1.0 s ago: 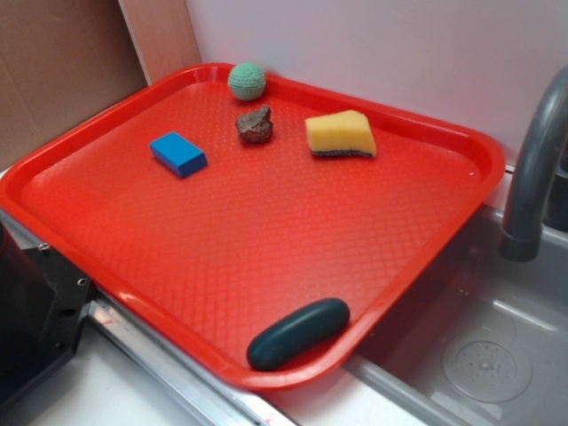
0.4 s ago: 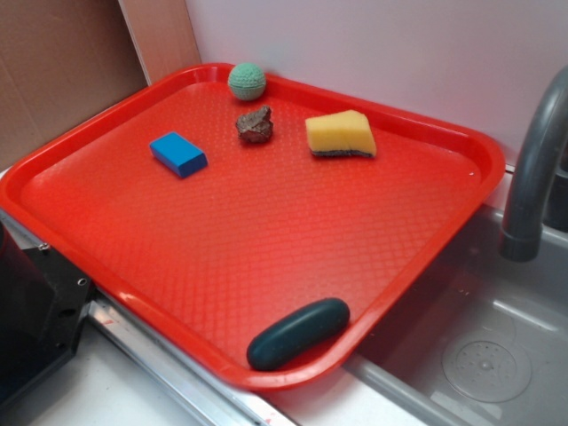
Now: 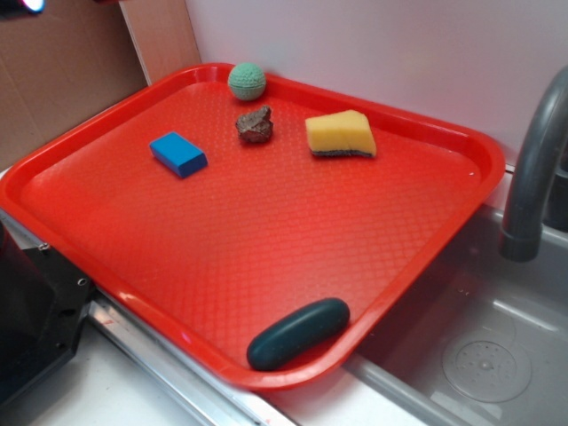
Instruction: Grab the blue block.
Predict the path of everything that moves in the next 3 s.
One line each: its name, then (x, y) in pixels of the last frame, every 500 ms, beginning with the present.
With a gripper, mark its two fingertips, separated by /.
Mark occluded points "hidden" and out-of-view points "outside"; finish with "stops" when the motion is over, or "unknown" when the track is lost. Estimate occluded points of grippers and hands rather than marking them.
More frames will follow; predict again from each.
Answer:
blue block: (178, 154) (178, 154) (180, 154) (183, 152) (177, 133) (156, 87) (135, 42)
robot's right gripper: (45, 21)/(125, 5) (118, 95)/(187, 68) (152, 140)/(204, 109) (165, 173)/(216, 145) (173, 171)/(211, 150) (164, 143)/(209, 135) (148, 60)/(199, 63)

